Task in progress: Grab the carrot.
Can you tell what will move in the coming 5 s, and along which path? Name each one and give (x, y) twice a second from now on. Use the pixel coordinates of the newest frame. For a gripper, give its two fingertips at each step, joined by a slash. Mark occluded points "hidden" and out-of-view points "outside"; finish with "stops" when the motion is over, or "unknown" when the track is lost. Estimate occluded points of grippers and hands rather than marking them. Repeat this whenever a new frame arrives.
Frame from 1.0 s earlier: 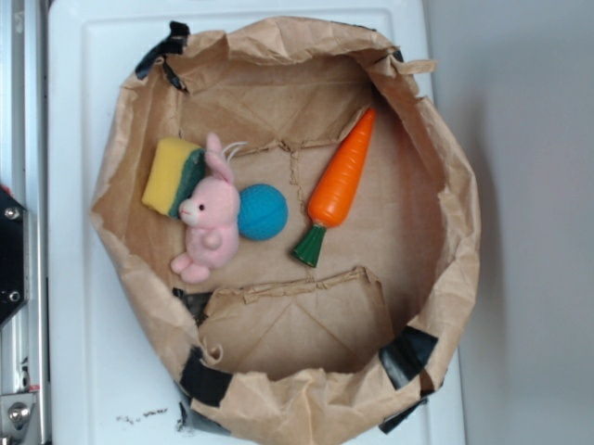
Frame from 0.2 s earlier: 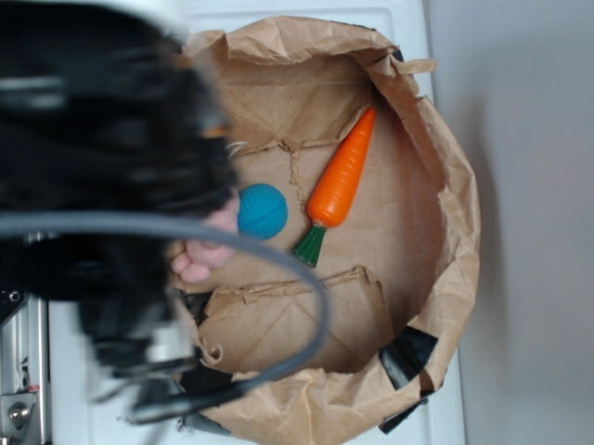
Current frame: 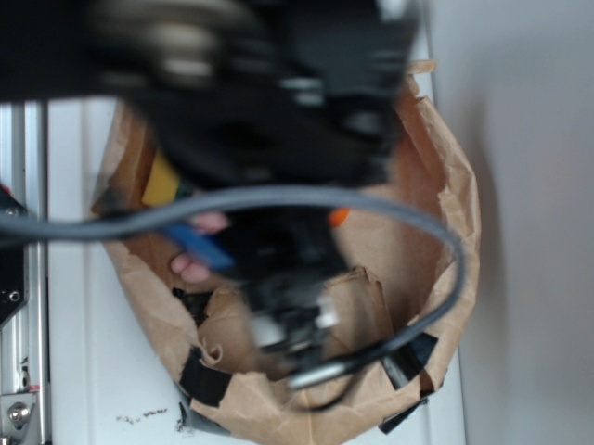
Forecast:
orange toy carrot: (337, 187) hidden (337, 187) (318, 184) (299, 182) (291, 182) (311, 184) (310, 184) (309, 184) hidden (309, 186)
blue ball: hidden (261, 211) (261, 211) (244, 211) (227, 210) (253, 223) (330, 243) (299, 234) (279, 229) hidden (335, 335)
pink plush bunny: (209, 217) (209, 217) (209, 217) (197, 216) (185, 214) (194, 217) (233, 216) stops
yellow and green sponge: (175, 178) (175, 178) (175, 178) (164, 175) (154, 172) (167, 164) (201, 157) stops
black robot gripper: (278, 236)/(265, 134) (313, 242)/(295, 146) (343, 239)/(316, 153) (312, 230)/(286, 152) (281, 221)/(257, 151) (305, 222)/(273, 150) (399, 232)/(357, 153) (347, 233)/(323, 150) (311, 239)/(295, 153) (311, 247)/(289, 160) (346, 235)/(311, 150)

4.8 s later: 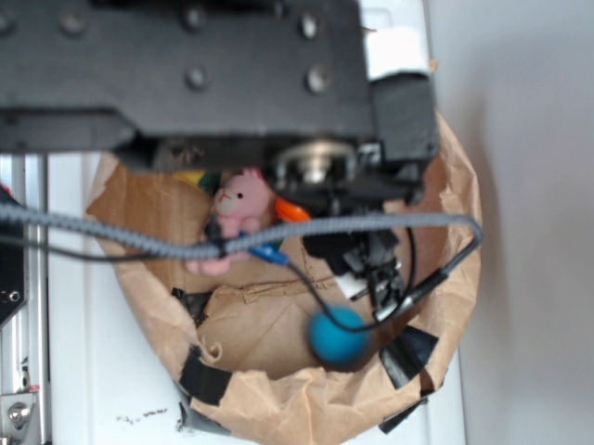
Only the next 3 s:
orange toy carrot: (309, 186) (309, 186) (309, 186) (304, 184) (285, 184) (270, 186) (358, 190)
blue ball: (337, 335) (333, 335) (268, 388) (294, 383) (295, 375) (266, 367) (266, 366)
pink plush bunny: (233, 216) (233, 216) (233, 216) (226, 215) (204, 214) (176, 216) (216, 232)
yellow and green sponge: (201, 157) (201, 157) (201, 157) hidden hidden (164, 153) (205, 167)
black robot gripper: (339, 241)/(306, 153) (357, 227)/(318, 145) (355, 224)/(314, 148) (327, 213)/(293, 165) (291, 207)/(263, 176) (270, 210)/(244, 180) (368, 214)/(335, 189)

